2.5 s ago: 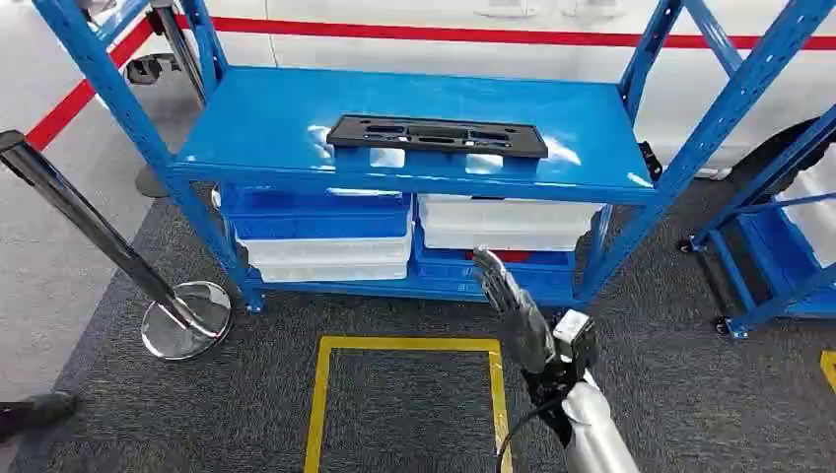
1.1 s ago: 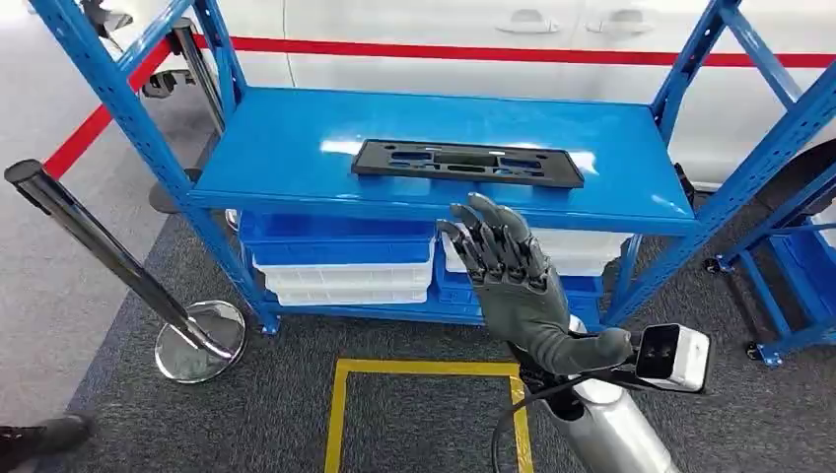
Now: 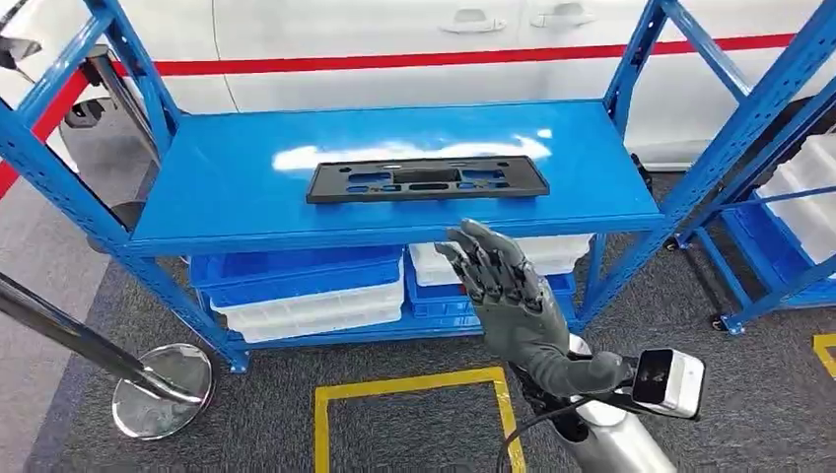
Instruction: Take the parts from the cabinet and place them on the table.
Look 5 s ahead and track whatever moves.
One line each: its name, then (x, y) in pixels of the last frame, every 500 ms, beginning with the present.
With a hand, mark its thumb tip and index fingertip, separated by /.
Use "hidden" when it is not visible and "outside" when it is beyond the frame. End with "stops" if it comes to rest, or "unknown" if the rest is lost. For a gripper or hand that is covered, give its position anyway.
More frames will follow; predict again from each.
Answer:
black license plate holder: (427, 179) (434, 191) (421, 212) (432, 235) (424, 245) (416, 254) (423, 262) (436, 264) (439, 264) (453, 263) (457, 262)
right robot hand: (618, 366)/(466, 222) (622, 375)/(464, 230) (613, 384)/(460, 244) (588, 396)/(436, 257) (516, 380)/(416, 264) (445, 365)/(396, 271) (411, 348)/(384, 279) (431, 324)/(391, 270) (445, 302)/(405, 255) (449, 293)/(411, 262) (446, 288)/(415, 261)

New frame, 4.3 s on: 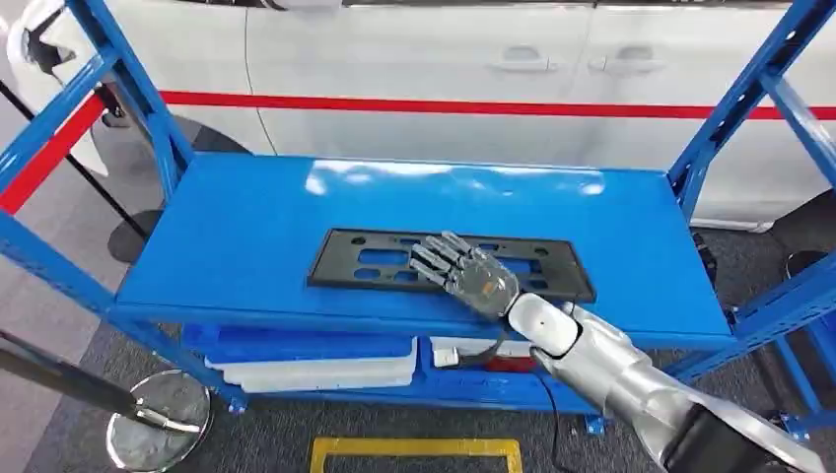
black license plate holder: (452, 264) (456, 263) (459, 261) (461, 259) (479, 253) (494, 246) (494, 233) (494, 232) (494, 251) (499, 264) (494, 259)
right robot hand: (451, 295)/(410, 263) (447, 290)/(413, 262) (444, 285)/(417, 261) (448, 280)/(421, 257) (496, 296)/(463, 260) (533, 305)/(498, 257) (526, 287)/(507, 237) (521, 283)/(509, 232) (519, 303)/(503, 248) (524, 320)/(507, 267) (524, 310)/(503, 260)

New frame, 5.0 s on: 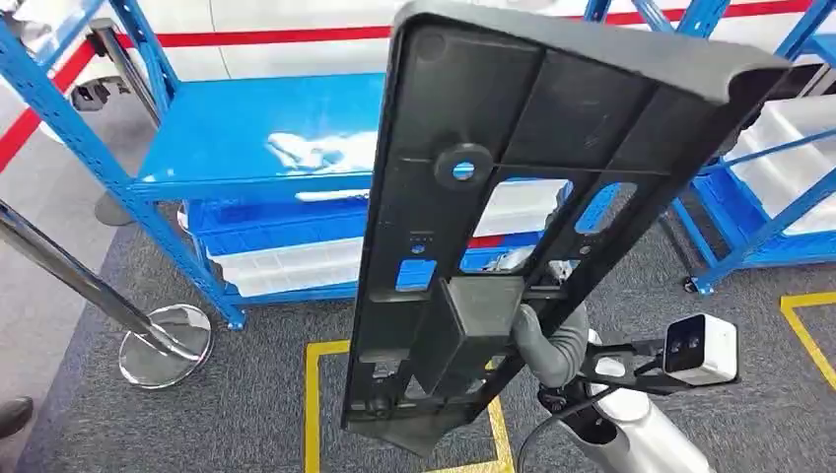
black license plate holder: (494, 259) (496, 263) (508, 262) (522, 258) (528, 265) (519, 343) (522, 402) (518, 395) (506, 385) (494, 376) (489, 354)
right robot hand: (524, 310)/(503, 260) (525, 314)/(503, 264) (538, 310)/(513, 261) (555, 304)/(526, 256) (562, 309)/(528, 260) (544, 369)/(510, 323) (539, 412)/(507, 375) (536, 412)/(502, 377) (529, 409)/(490, 371) (523, 406)/(479, 366) (518, 396)/(476, 347)

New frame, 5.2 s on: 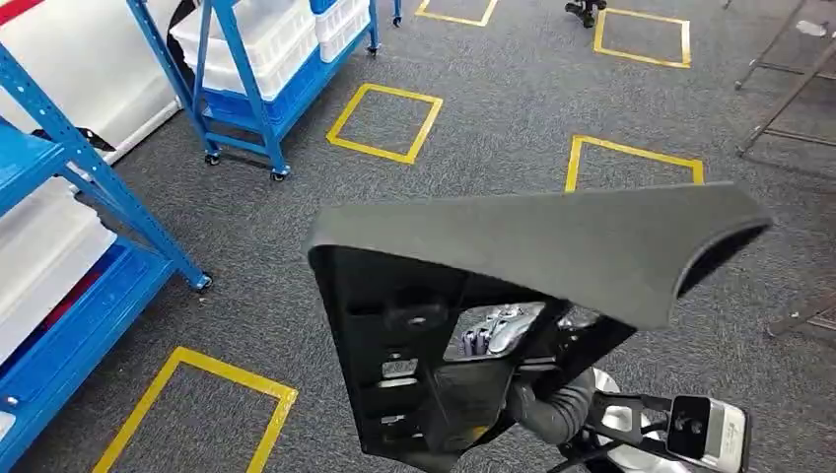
black license plate holder: (489, 342) (503, 366) (522, 346) (529, 327) (496, 342) (496, 286) (492, 270) (490, 273) (487, 269) (483, 265) (461, 292)
right robot hand: (516, 389)/(477, 336) (533, 408)/(490, 354) (547, 389)/(504, 340) (550, 370)/(507, 316) (525, 385)/(481, 340) (528, 339)/(485, 293) (524, 326)/(482, 280) (522, 326)/(478, 282) (521, 322)/(477, 278) (519, 319)/(475, 274) (501, 337)/(462, 296)

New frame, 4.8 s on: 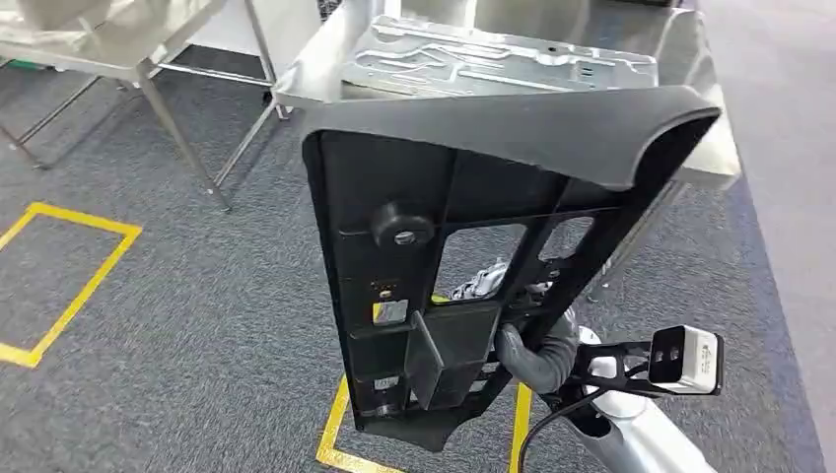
black license plate holder: (468, 285) (451, 303) (462, 291) (474, 279) (481, 270) (481, 267) (472, 278) (454, 302) (458, 306) (481, 322) (490, 369)
right robot hand: (506, 331)/(468, 287) (495, 348)/(455, 308) (504, 339)/(463, 297) (512, 329)/(471, 286) (517, 323)/(475, 279) (516, 320)/(475, 276) (511, 328)/(471, 285) (501, 344)/(462, 303) (504, 348)/(466, 304) (521, 360)/(482, 317) (527, 391)/(492, 355)

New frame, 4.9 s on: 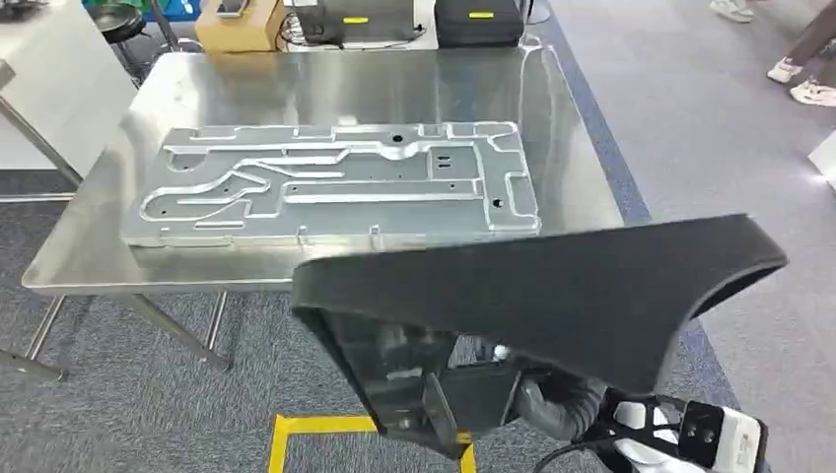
black license plate holder: (486, 359) (507, 410) (529, 460) (519, 321) (509, 182) (489, 151) (469, 229) (470, 231) (470, 236) (468, 237) (459, 221)
right robot hand: (526, 385)/(490, 348) (528, 413)/(500, 383) (529, 440)/(511, 419) (535, 322)/(535, 297) (540, 204)/(560, 175) (501, 175)/(513, 148) (447, 243)/(428, 214) (482, 230)/(457, 175) (529, 179)/(498, 89) (588, 160)/(558, 47) (698, 274)/(692, 176)

